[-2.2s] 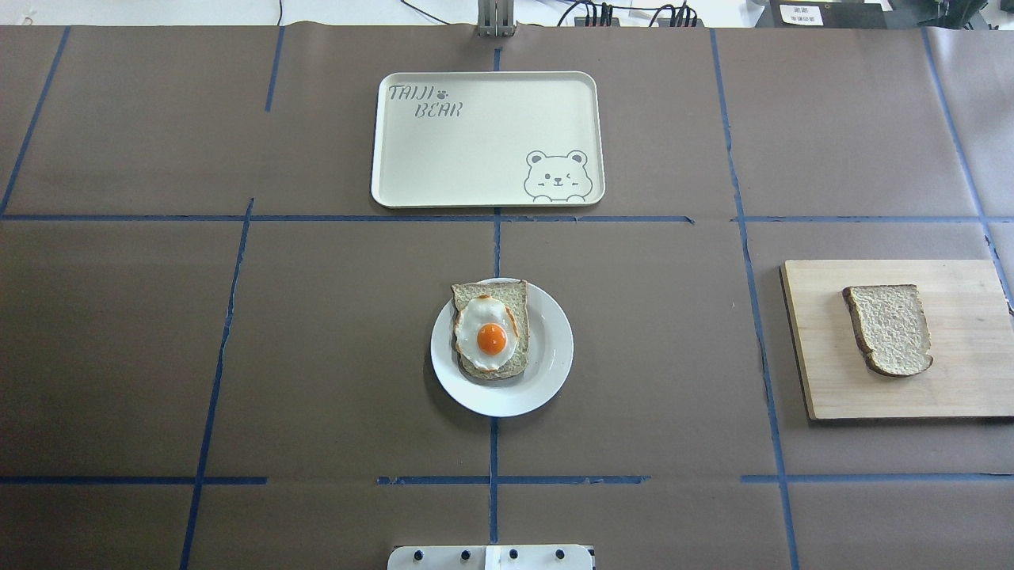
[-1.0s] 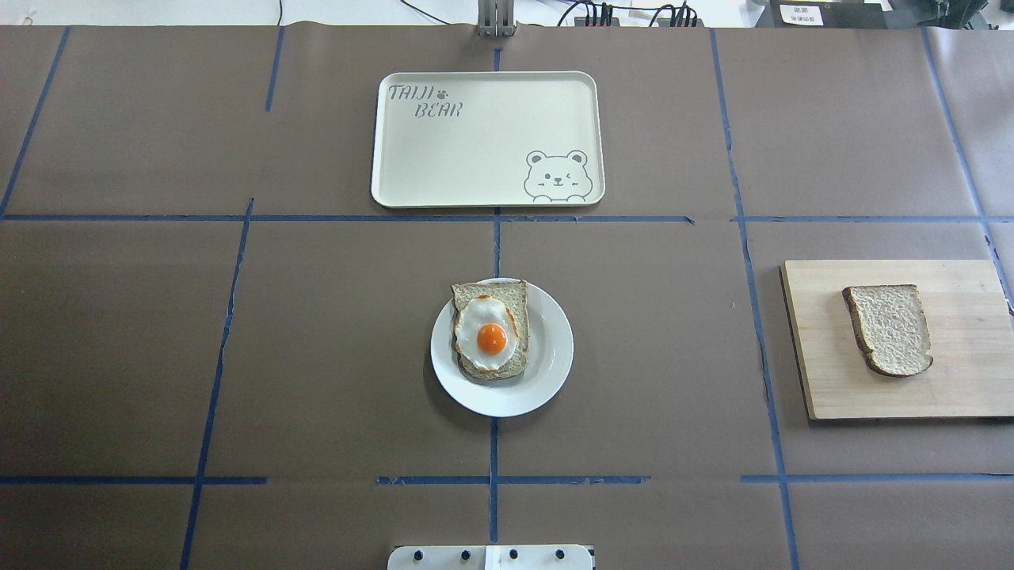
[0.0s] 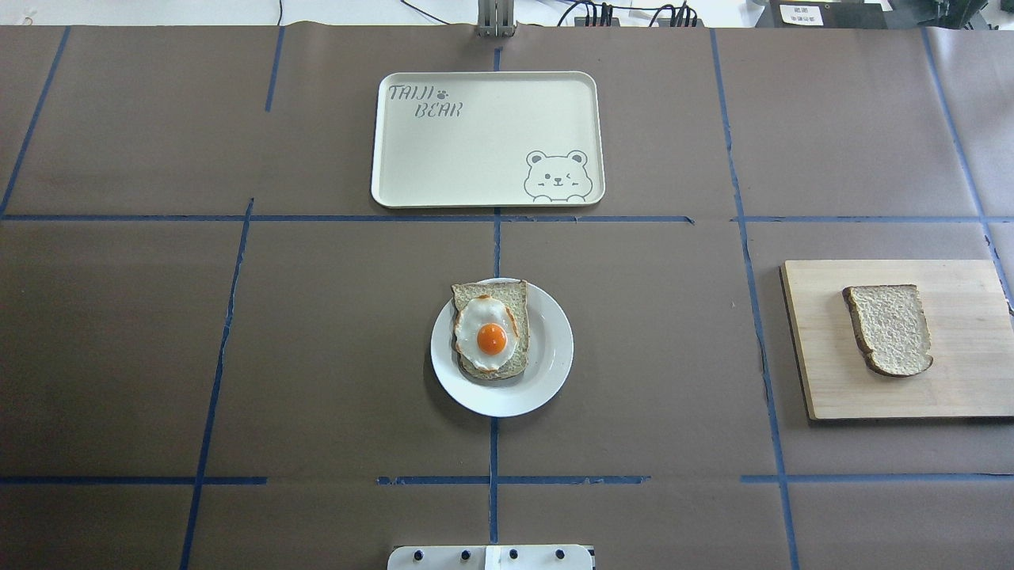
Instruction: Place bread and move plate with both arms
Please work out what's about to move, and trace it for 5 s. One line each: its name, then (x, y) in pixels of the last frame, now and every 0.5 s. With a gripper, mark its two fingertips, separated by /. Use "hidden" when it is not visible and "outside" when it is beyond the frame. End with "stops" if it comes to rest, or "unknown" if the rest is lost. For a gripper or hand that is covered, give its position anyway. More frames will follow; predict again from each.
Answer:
robot's right gripper: outside outside (969, 276)/outside (923, 304)/(979, 309) (909, 322)/(964, 324) (901, 328)/(952, 329) (906, 328)/(935, 328) (917, 329)/(927, 329) (922, 329)/(927, 329) (920, 323)/(921, 323) (918, 320)/(919, 320)

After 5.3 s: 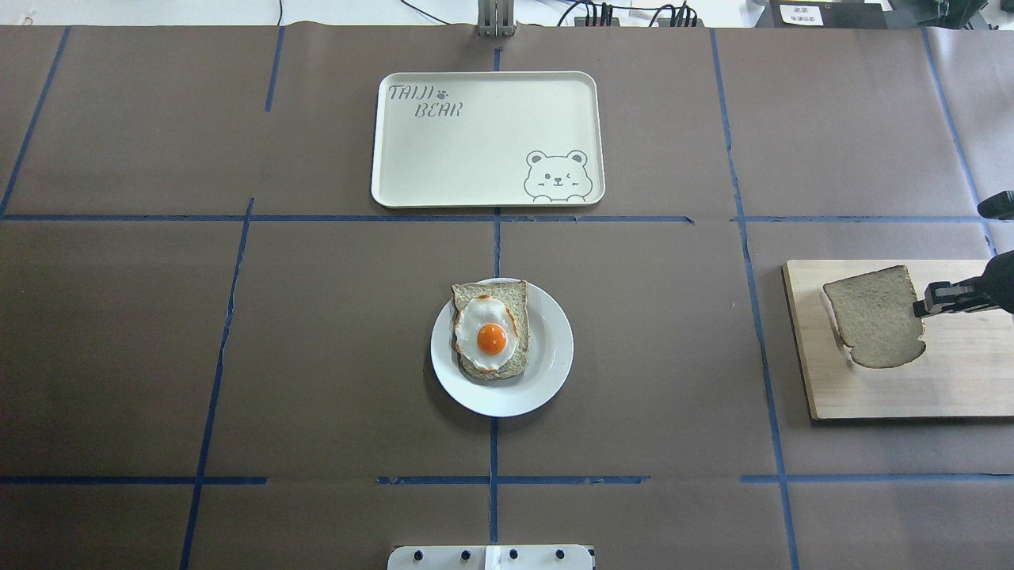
plain bread slice: (876, 317) (831, 266) (786, 215) (689, 194) (553, 248) (482, 326) (477, 343) (485, 329) (491, 320) stops
robot's right gripper: (916, 310)/(917, 310) (930, 280)/(931, 280) (873, 212)/(874, 212) (724, 187)/(724, 188) (581, 244)/(582, 244) (503, 327)/(504, 328) (498, 346)/(499, 346) (516, 324)/(517, 324) (524, 320)/(525, 320) (512, 306)/(548, 312) (589, 246)/(649, 253)

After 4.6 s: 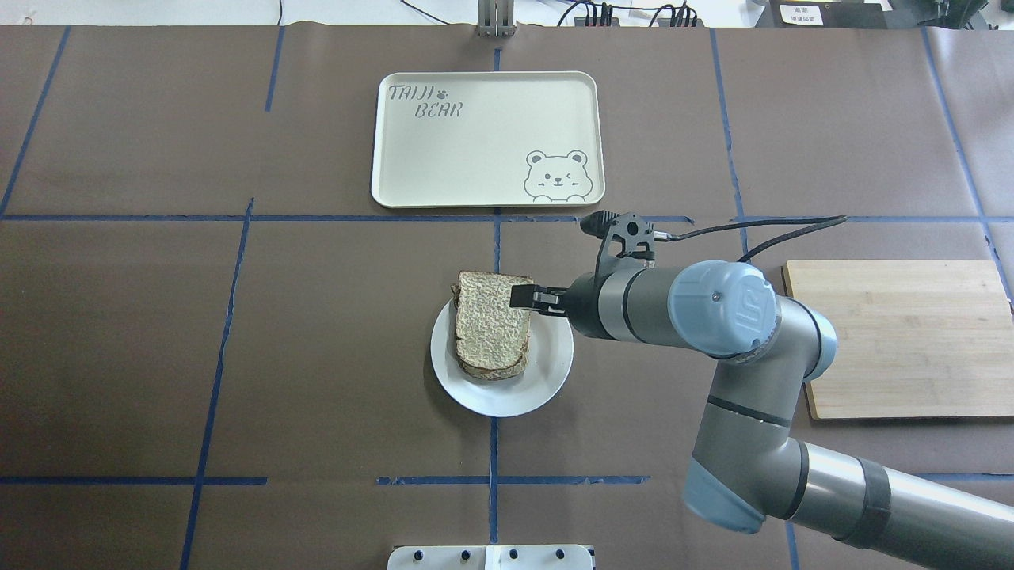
robot's left gripper: outside outside (50, 185)/(99, 169) (212, 213)/(252, 183) (322, 265)/(348, 244) (386, 313)/(405, 299) (414, 356)/(432, 344) (431, 368)/(449, 357) (445, 369)/(462, 358) (446, 374)/(462, 364) (453, 373)/(466, 365)
robot's right gripper: (517, 298)/(560, 305) (606, 239)/(668, 243) (743, 195)/(810, 183) (875, 194)/(941, 178) (933, 200)/(995, 187) (944, 202)/(1005, 189) stops

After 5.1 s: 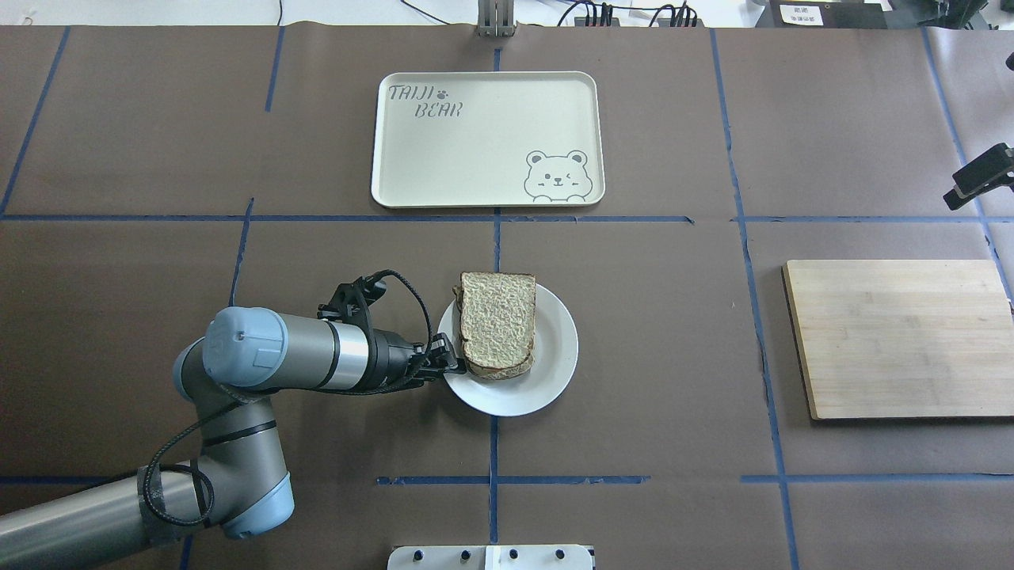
plain bread slice: (497, 321) (509, 287) (519, 252) (506, 195) (494, 139) (481, 109) stops
white round plate: (507, 347) (513, 318) (518, 288) (513, 228) (508, 167) (496, 134) (488, 135) (480, 139) stops
sandwich base bread slice: (496, 329) (501, 302) (505, 272) (496, 218) (487, 163) (476, 134) (471, 132) stops
fried egg: hidden hidden (505, 271) (497, 216) (488, 160) (477, 131) (471, 131) stops
robot's left gripper: (455, 372)/(466, 366) (462, 353)/(467, 350) (470, 302)/(472, 301) (478, 229)/(479, 226) (477, 187)/(477, 184) (471, 168)/(471, 166) (466, 166)/(468, 159) (419, 165)/(435, 121) (308, 146)/(345, 99) (108, 141)/(173, 126) outside
robot's right gripper: (951, 203)/(1011, 191) (968, 196)/outside (1002, 197)/outside (1012, 203)/outside outside (1011, 195)/outside (1009, 189)/outside (1008, 183)/outside outside outside outside

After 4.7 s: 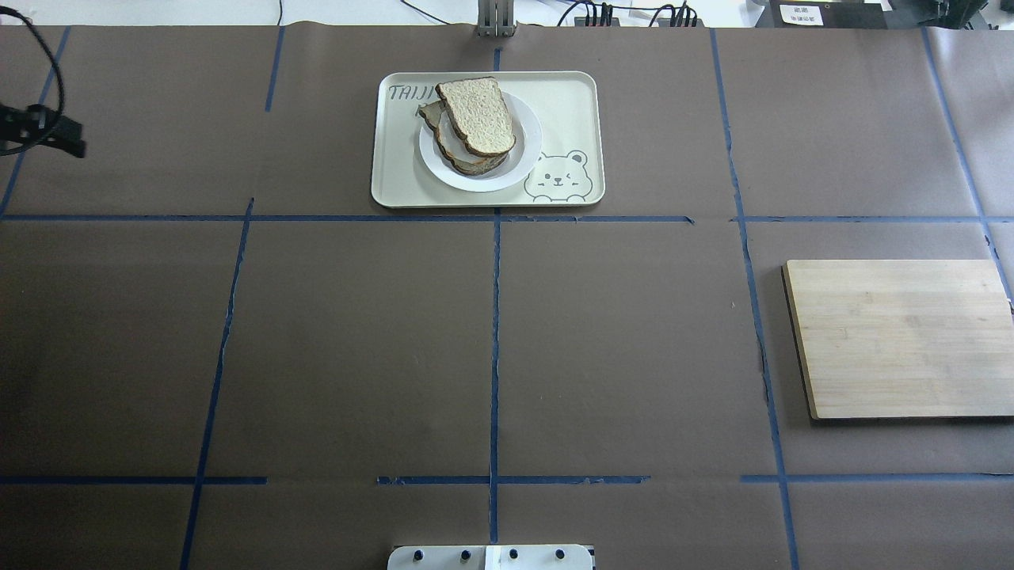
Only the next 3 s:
robot's left gripper: (7, 146)/(80, 147) outside outside outside stops

